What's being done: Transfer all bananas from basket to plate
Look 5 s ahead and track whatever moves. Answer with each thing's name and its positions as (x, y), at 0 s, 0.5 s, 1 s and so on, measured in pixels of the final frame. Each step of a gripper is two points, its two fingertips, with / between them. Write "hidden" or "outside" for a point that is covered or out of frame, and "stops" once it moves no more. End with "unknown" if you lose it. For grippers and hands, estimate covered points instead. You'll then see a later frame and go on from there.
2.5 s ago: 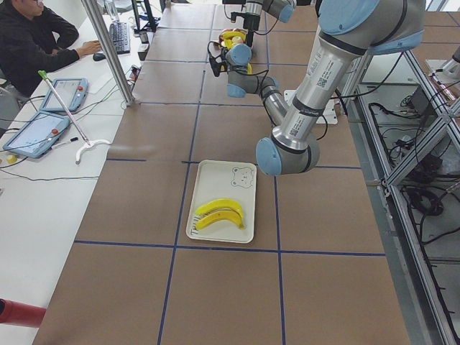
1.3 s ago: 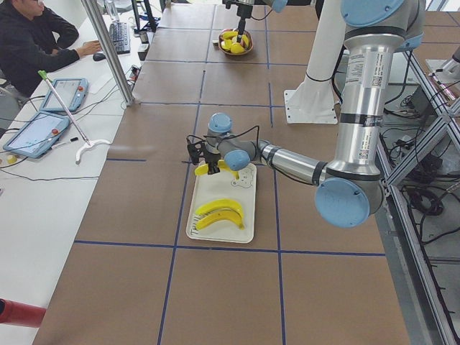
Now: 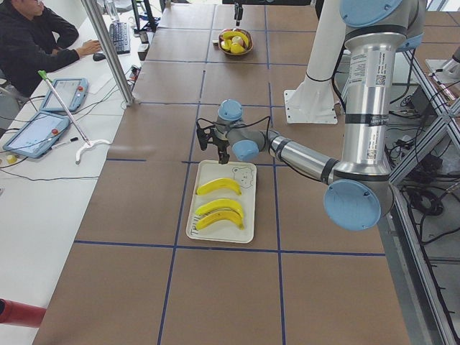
yellow banana: (236, 36) (236, 36) (236, 36) (236, 36) (236, 36) (236, 36) (236, 36) (236, 36) (236, 36) (235, 34) (229, 26)
robot's left gripper: (220, 162)/(215, 145) (220, 148)/(215, 131) (220, 146)/(214, 129) stops
robot's right gripper: (238, 27)/(236, 21) (239, 26)/(236, 20) (239, 31)/(236, 27) (239, 33)/(237, 30) (238, 35)/(236, 31) (238, 36)/(237, 33) (239, 36)/(237, 33) (239, 37)/(238, 35) (239, 38)/(238, 36) (238, 34)/(237, 33) (234, 22)/(233, 22)

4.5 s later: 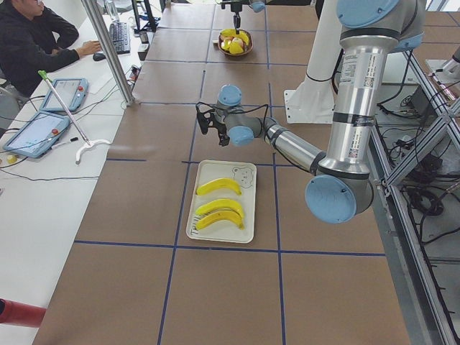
yellow banana: (236, 34) (230, 27) (226, 28) (226, 47) (232, 60) (241, 68) (244, 73) (245, 73) (247, 72) (244, 88) (239, 113)
robot's left gripper: (221, 144)/(215, 127) (221, 143)/(215, 126) (220, 125)/(215, 108) (221, 102)/(216, 84) (224, 86)/(220, 67) (227, 79)/(223, 61) (231, 77)/(227, 59) (234, 77)/(231, 61) (234, 75)/(232, 66) (232, 76)/(230, 67) (222, 104)/(220, 96)
robot's right gripper: (238, 34)/(237, 33) (235, 23)/(234, 23) (225, 27)/(225, 27) (225, 47)/(224, 48) (238, 64)/(237, 65) (245, 69)/(244, 70) (246, 72)/(245, 73) (246, 72)/(245, 73) (247, 70)/(246, 71) (249, 64)/(245, 66) (242, 54)/(240, 56)

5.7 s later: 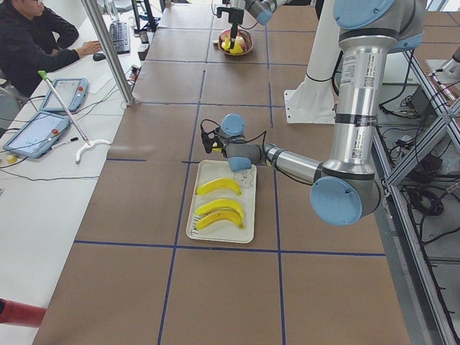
yellow banana: (231, 150) (229, 159) (226, 168) stops
robot's left gripper: (223, 151)/(221, 143) (219, 164)/(216, 156) (219, 170)/(216, 160) (216, 175)/(211, 156) (197, 190)/(196, 169) (177, 232)/(184, 208) (190, 254)/(196, 229) (203, 256)/(206, 230) (208, 250)/(211, 223) stops
robot's right gripper: (233, 48)/(232, 50) (232, 47)/(231, 49) (232, 47)/(231, 49) (229, 45)/(229, 47) (219, 36)/(219, 34) (216, 21)/(214, 15) (220, 2)/outside (224, 0)/outside outside outside outside

